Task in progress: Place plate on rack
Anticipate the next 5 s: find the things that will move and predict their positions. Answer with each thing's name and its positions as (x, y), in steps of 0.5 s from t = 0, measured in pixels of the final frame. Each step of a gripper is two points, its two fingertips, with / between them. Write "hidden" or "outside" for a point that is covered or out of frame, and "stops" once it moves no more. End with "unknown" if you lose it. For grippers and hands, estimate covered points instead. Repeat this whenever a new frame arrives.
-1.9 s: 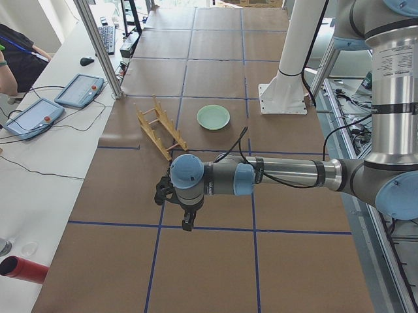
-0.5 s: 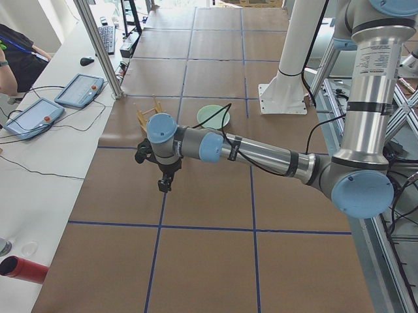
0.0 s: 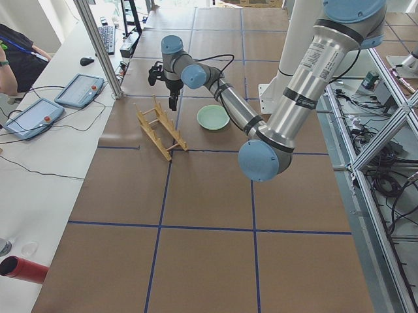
light green plate: (213, 117) (213, 117) (213, 117) (213, 117) (213, 117) (213, 117) (213, 117) (210, 110) (204, 94) (198, 78) (180, 72)
robot gripper: (172, 110)/(174, 109) (189, 106)/(190, 105) (205, 102)/(207, 101) (209, 104)/(211, 102) (211, 108)/(212, 105) (212, 110)/(212, 107) (211, 108)/(211, 106) (208, 99)/(208, 98) (201, 81)/(202, 79) (195, 63)/(196, 61) (175, 58)/(176, 56)

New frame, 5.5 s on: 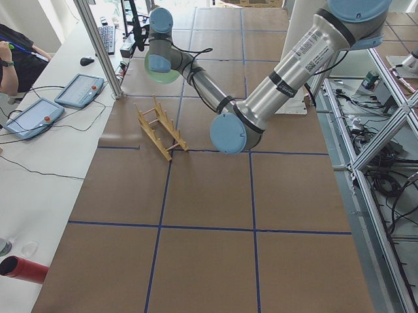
light green plate: (163, 66) (155, 74) (148, 83) (140, 91) (144, 96) (147, 101) stops
robot gripper: (155, 53)/(157, 52) (148, 65)/(150, 63) (141, 77)/(142, 75) (134, 89)/(135, 87) (138, 96)/(139, 94) (142, 102)/(143, 100) (142, 106)/(144, 103) (148, 124)/(150, 121) (154, 142)/(156, 139) (159, 160)/(162, 157) (161, 183)/(164, 180)

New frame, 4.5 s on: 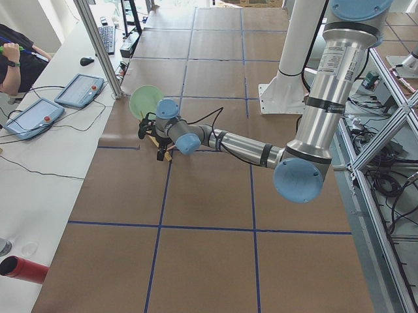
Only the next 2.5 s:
robot gripper: (159, 160)/(162, 158) (161, 183)/(164, 180) (164, 206)/(167, 203) (167, 225)/(170, 222) (174, 232)/(177, 229) (179, 237)/(181, 233)

